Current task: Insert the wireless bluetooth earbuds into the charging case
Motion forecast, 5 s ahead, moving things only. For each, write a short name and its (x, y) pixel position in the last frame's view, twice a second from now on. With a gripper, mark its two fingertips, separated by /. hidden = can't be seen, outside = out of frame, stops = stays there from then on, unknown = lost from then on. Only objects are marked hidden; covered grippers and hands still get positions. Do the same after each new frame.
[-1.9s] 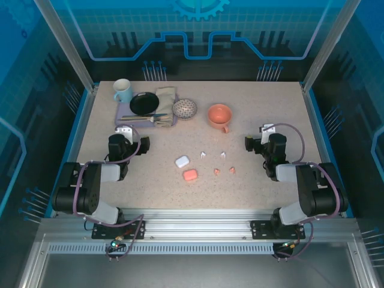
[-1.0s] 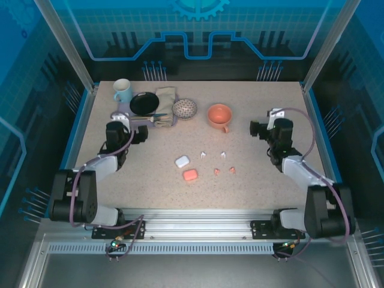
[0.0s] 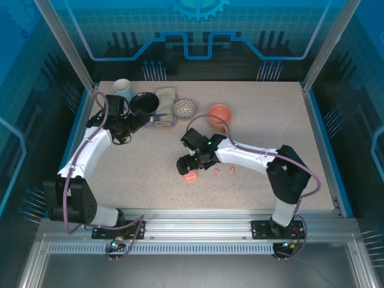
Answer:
pink charging case: (190, 175) (190, 175) (190, 175) (190, 175) (191, 173) (194, 164) (198, 150) (196, 145) hidden hidden hidden
robot's left gripper: (129, 134)/(146, 120) (127, 135)/(142, 121) (126, 136)/(142, 121) (127, 136)/(142, 121) (128, 135)/(143, 121) (141, 152)/(153, 137) (172, 162)/(184, 155) (184, 155)/(194, 151) (187, 146)/(194, 143) stops
robot's right gripper: (183, 169)/(201, 163) (182, 176)/(200, 170) (184, 178)/(202, 173) (183, 177)/(199, 173) (185, 177)/(197, 174) (190, 159)/(202, 159) (193, 146)/(205, 149) (189, 142)/(200, 148) (186, 139)/(195, 147) stops

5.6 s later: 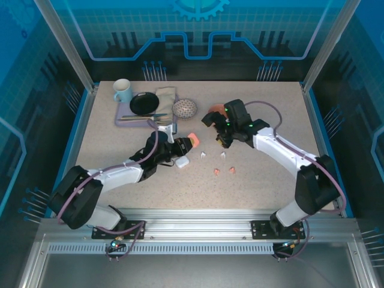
pink charging case: (193, 140) (190, 142) (190, 147) (196, 157) stops
robot's left gripper: (190, 142)/(192, 142) (185, 143)/(187, 143) (187, 148)/(188, 147) (187, 145)/(188, 145) (170, 144)/(184, 140) (153, 142)/(167, 130) (143, 141)/(157, 128) (141, 142)/(154, 128) (142, 141)/(154, 126) (144, 141)/(156, 126) (145, 139)/(158, 124)
robot's right gripper: (204, 123)/(216, 139) (206, 143)/(220, 144) (192, 143)/(203, 140) (197, 148)/(208, 146) (198, 145)/(211, 145) (182, 160)/(198, 162) (169, 158)/(185, 160) (169, 149)/(185, 150) (169, 158)/(185, 157) (187, 155)/(204, 156) (187, 158)/(203, 160)

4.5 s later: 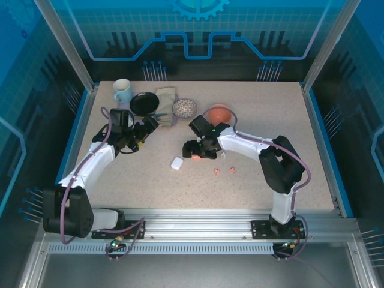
pink charging case: (197, 154) (197, 154) (194, 152) (190, 150) (188, 150) (186, 151) (186, 151) (188, 150) (192, 147) (196, 144) (202, 140)
robot's left gripper: (144, 141)/(156, 126) (145, 139)/(158, 124) (147, 137)/(159, 123) (149, 138)/(161, 124) (150, 137)/(162, 123) (150, 138)/(162, 123) (149, 137)/(161, 122) (149, 138)/(161, 123) (149, 138)/(161, 123) (149, 144)/(161, 130) (175, 155)/(187, 149)
robot's right gripper: (187, 155)/(204, 156) (187, 158)/(203, 160) (183, 148)/(199, 151) (181, 147)/(197, 148) (174, 148)/(190, 146) (179, 149)/(196, 151) (181, 147)/(197, 152) (180, 148)/(194, 154) (182, 149)/(193, 154) (187, 148)/(198, 153) (199, 136)/(209, 143)

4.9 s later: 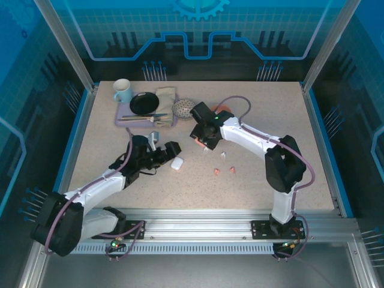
robot's left gripper: (168, 156)/(181, 148) (192, 148)/(202, 145) (199, 139)/(207, 137) (203, 137)/(207, 136) (203, 136)/(206, 135) (204, 138)/(207, 137) (206, 145)/(208, 145) (205, 149)/(207, 150) (203, 151)/(205, 151) (206, 146)/(208, 146) (204, 148)/(206, 148)
robot's right gripper: (196, 137)/(207, 144) (199, 132)/(209, 140) (199, 131)/(208, 140) (199, 130)/(207, 140) (198, 129)/(208, 140) (219, 111)/(231, 126) (220, 138)/(233, 141) (212, 140)/(223, 140) (208, 142)/(219, 142) (210, 141)/(221, 141) (209, 143)/(218, 143)

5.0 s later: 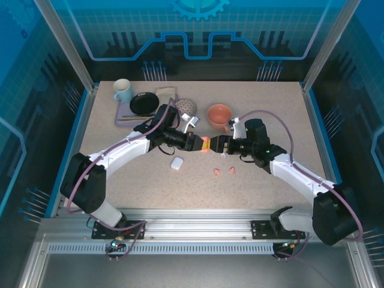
pink charging case: (205, 145) (206, 143) (208, 140) (209, 138) (209, 137) (210, 134) (210, 131) (209, 139) stops
robot's left gripper: (204, 148)/(206, 148) (206, 147)/(208, 147) (207, 143)/(209, 143) (208, 142)/(210, 142) (209, 141)/(210, 141) (208, 140)/(210, 140) (203, 132)/(210, 134) (200, 134)/(204, 134) (204, 141)/(207, 141) stops
robot's right gripper: (209, 143)/(218, 143) (220, 143)/(229, 146) (217, 143)/(221, 144) (213, 144)/(216, 145) (212, 140)/(215, 141) (212, 140)/(212, 140) (215, 134)/(215, 134) (215, 139)/(215, 139) stops

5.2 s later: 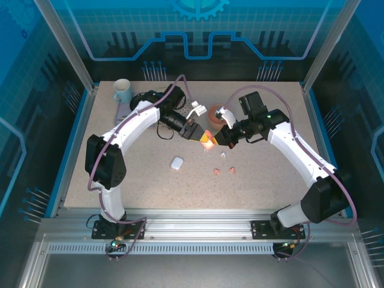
robot's left gripper: (206, 141)/(207, 141) (207, 141)/(208, 141) (205, 145)/(206, 146) (201, 142)/(202, 144) (206, 139)/(207, 142) (207, 147)/(208, 151) stops
robot's right gripper: (213, 140)/(213, 140) (214, 138)/(214, 138) (221, 125)/(230, 120) (230, 135)/(240, 134) (236, 144)/(248, 146) (237, 155)/(249, 158) (228, 162)/(239, 161) (225, 168)/(235, 165) (226, 170)/(235, 167) stops

